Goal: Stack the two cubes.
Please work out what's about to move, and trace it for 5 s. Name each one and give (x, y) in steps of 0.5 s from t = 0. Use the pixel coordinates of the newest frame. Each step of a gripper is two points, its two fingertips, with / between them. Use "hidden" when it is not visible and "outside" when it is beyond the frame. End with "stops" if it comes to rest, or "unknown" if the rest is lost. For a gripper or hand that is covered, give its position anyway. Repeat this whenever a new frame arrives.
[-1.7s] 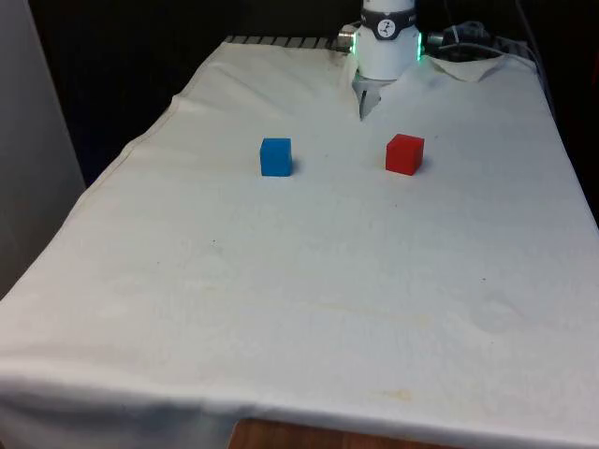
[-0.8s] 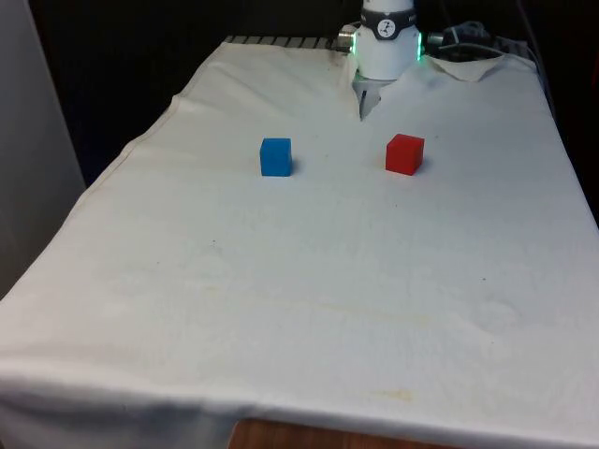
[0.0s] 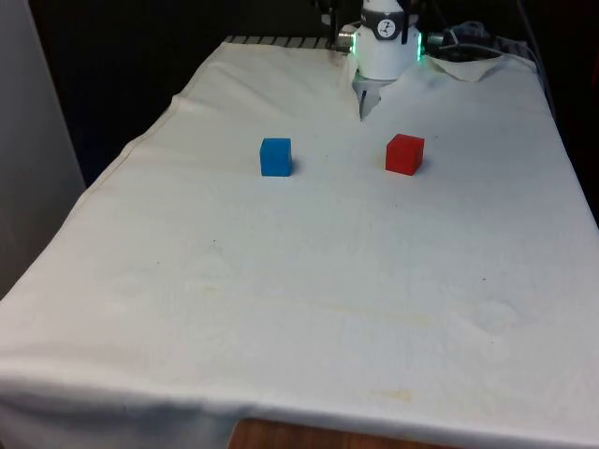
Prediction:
gripper: (333, 42)/(404, 43) (316, 54)/(384, 54) (299, 66)/(364, 66) (287, 78)/(350, 76) (279, 89)/(339, 86) (268, 102)/(327, 102) (256, 113)/(313, 114) (251, 122)/(305, 123) (252, 129)/(306, 131) (253, 137)/(306, 139) (250, 142)/(303, 144)

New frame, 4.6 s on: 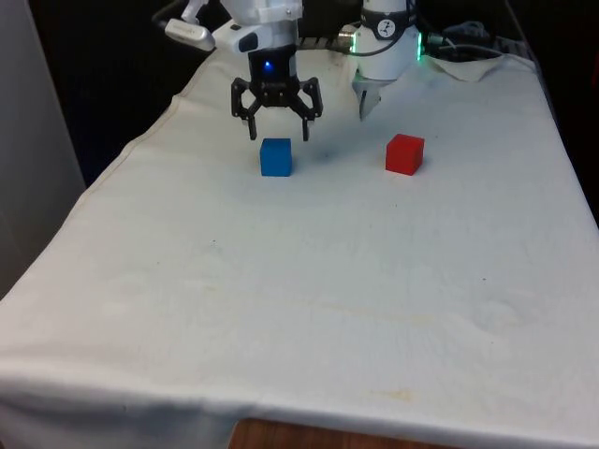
blue cube: (276, 157) (276, 157) (276, 157) (276, 157) (273, 157) (273, 155) (281, 147) (285, 138) (286, 129) (290, 122) (301, 114)
gripper: (253, 138)/(306, 140) (249, 143)/(302, 145) (246, 147)/(299, 150) (245, 152)/(295, 154) (254, 156)/(290, 158) (258, 155)/(290, 157) (265, 147)/(298, 149) (269, 139)/(303, 140) (269, 130)/(304, 130) (273, 123)/(309, 123) (284, 116)/(320, 115)

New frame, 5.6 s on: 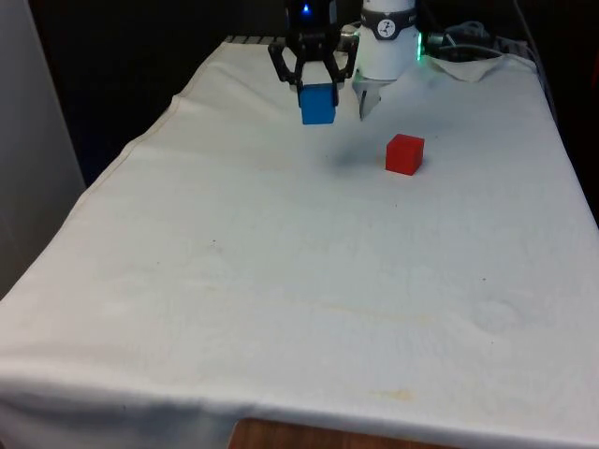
blue cube: (317, 104) (331, 101) (346, 97) (364, 91) (386, 89) (405, 90) (418, 98) (420, 107) (419, 118) (415, 124) (413, 126)
gripper: (300, 106)/(336, 105) (313, 103)/(349, 102) (328, 99)/(365, 99) (347, 93)/(383, 92) (368, 91)/(405, 90) (387, 92)/(424, 91) (400, 100)/(436, 99) (402, 109)/(438, 108) (402, 119)/(437, 118) (397, 125)/(432, 125) (395, 127)/(430, 127)

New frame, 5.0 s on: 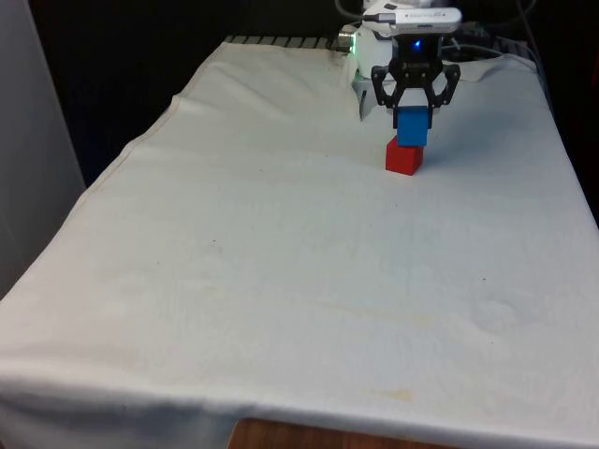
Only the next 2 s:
gripper: (395, 127)/(430, 127) (396, 130)/(431, 130) (395, 130)/(431, 130) (386, 125)/(442, 125) (386, 113)/(444, 113)

